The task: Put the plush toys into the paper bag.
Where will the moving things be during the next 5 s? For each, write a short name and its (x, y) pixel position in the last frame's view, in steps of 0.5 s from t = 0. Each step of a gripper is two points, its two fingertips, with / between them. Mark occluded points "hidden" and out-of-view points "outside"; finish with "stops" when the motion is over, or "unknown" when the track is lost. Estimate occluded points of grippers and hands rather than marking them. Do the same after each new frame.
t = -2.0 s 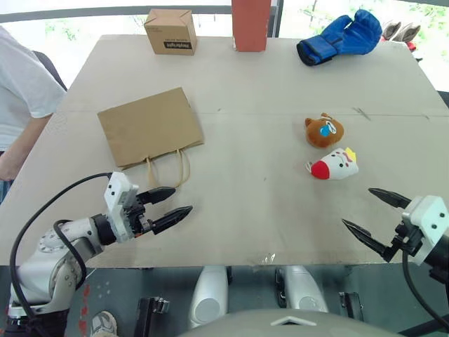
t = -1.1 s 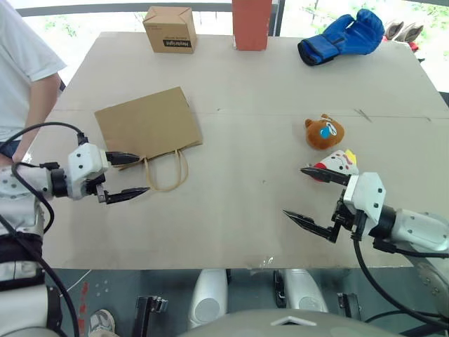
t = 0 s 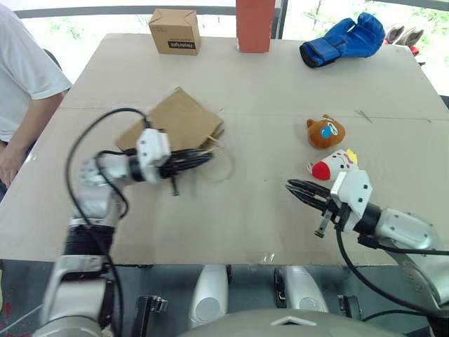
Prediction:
brown paper bag: (170, 130) (235, 161) (226, 151) (220, 143) (220, 138) (224, 136) (228, 134) (236, 143) (232, 143) stops
white and red plush toy: (335, 166) (333, 165) (330, 164) (325, 162) (326, 163) (329, 163) (333, 164) (307, 131) (253, 148) hidden (234, 146)
brown bear plush toy: (326, 133) (322, 131) (319, 131) (314, 130) (316, 131) stops
left gripper: (212, 152)/(213, 156) (276, 140)/(278, 143) (256, 88)/(259, 91) (227, 64)/(230, 65) (213, 45)/(216, 46) (227, 63)/(230, 65) (241, 81)/(243, 83) (253, 103)/(255, 105) (262, 98)/(265, 100) (247, 100)/(250, 103) (238, 99)/(241, 101)
right gripper: (288, 180)/(286, 185) (260, 160)/(259, 164) (232, 159)/(231, 163) (228, 154)/(227, 159) (237, 145)/(229, 154) (283, 151)/(274, 161) (330, 157)/(319, 168) (311, 130)/(305, 137) (253, 144)/(249, 150) (257, 138)/(246, 159) (326, 119)/(311, 129)

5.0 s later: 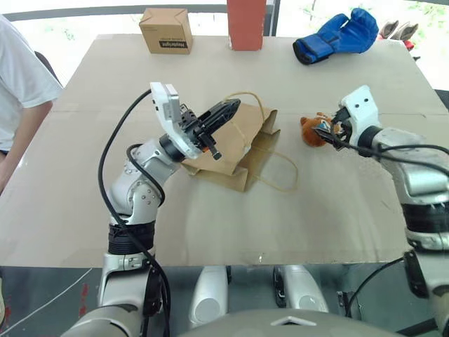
brown paper bag: (232, 145) (233, 146) (232, 146) (226, 142) (220, 140) (210, 139) (215, 129) (258, 83) (240, 98) (214, 117) (185, 133)
white and red plush toy: (234, 146) (235, 147) hidden hidden hidden hidden hidden hidden hidden (220, 116) (191, 129)
brown bear plush toy: (319, 131) (313, 133) (259, 147) (243, 140) (238, 137) (229, 138) (224, 130) (253, 103) (235, 109) (206, 117) (174, 132)
left gripper: (238, 99)/(241, 101) (239, 100)/(241, 102) (250, 94)/(253, 96) (244, 86)/(247, 89) (229, 72)/(232, 74) (216, 63)/(219, 65) (199, 65)/(206, 68) (187, 62)/(210, 67) (183, 42)/(205, 50) (173, 8)/(196, 16) (149, 48)/(163, 53)
right gripper: (326, 119)/(311, 129) (314, 128)/(311, 133) (251, 138)/(248, 144) (251, 144)/(249, 148) (262, 150)/(261, 154) (268, 158)/(267, 161) (271, 112)/(268, 114) (284, 66)/(280, 69) (289, 41)/(284, 43) (293, 0)/(287, 1) (264, 79)/(261, 83)

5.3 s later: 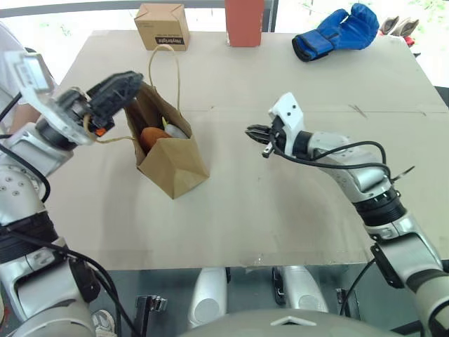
brown paper bag: (167, 142) (160, 141) (159, 141) (159, 142) (161, 141) (166, 132) (171, 122) (184, 117) (222, 131) (260, 145) (267, 150)
brown bear plush toy: (154, 142) (151, 143) (151, 143) (150, 144) (153, 143) (159, 135) (166, 127) (178, 122) (218, 132) (258, 142) (266, 145)
left gripper: (135, 72)/(143, 76) (77, 63)/(104, 76) (74, 100)/(98, 113) (88, 151)/(103, 163) (121, 186)/(135, 199) (133, 168)/(157, 176) (146, 150)/(179, 153) (163, 136)/(192, 138) (193, 132)/(212, 143) (222, 128)/(231, 147) (196, 149)/(205, 172)
right gripper: (247, 127)/(245, 132) (229, 128)/(227, 133) (221, 130)/(219, 135) (213, 130)/(212, 136) (205, 132)/(203, 138) (195, 144)/(193, 150) (184, 157)/(183, 162) (193, 163)/(190, 171) (266, 164)/(252, 184) (340, 164)/(314, 198) (384, 173)/(358, 211)

